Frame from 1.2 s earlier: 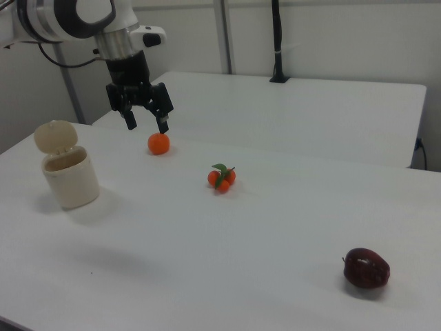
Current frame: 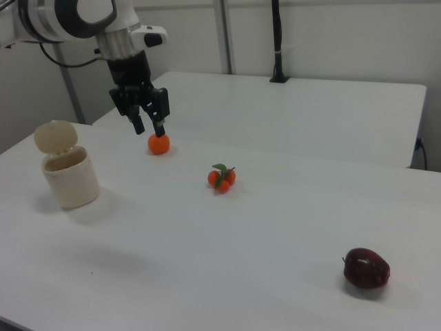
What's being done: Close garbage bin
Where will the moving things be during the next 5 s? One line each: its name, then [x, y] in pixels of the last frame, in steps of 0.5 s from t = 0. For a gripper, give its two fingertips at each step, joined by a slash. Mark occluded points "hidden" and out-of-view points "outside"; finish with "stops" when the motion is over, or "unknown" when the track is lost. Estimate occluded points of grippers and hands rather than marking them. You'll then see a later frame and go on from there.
cream garbage bin lid: [56, 137] [56, 137] [56, 137] [56, 137] [56, 137] [56, 137] [56, 138] [58, 142] [63, 153] [64, 156] [65, 158]
gripper: [162, 134]/[140, 131] [151, 135]/[151, 135] [135, 117]/[135, 117] [97, 105]/[97, 105] [67, 105]/[67, 105] [53, 113]/[52, 113] [51, 119]/[51, 119] [54, 132]/[54, 132] [60, 152]/[60, 152] [66, 161]/[66, 161] [66, 162]/[66, 162]

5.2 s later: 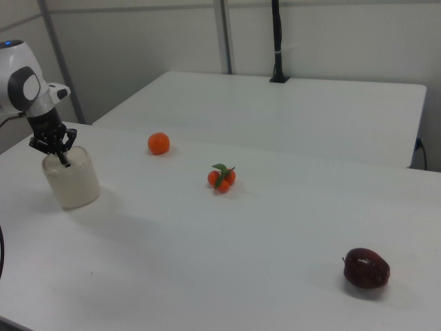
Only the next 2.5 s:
gripper: [66, 162]/[66, 162] [66, 162]/[66, 162] [89, 152]/[88, 152] [131, 139]/[131, 139] [148, 135]/[147, 135] [162, 138]/[146, 137]

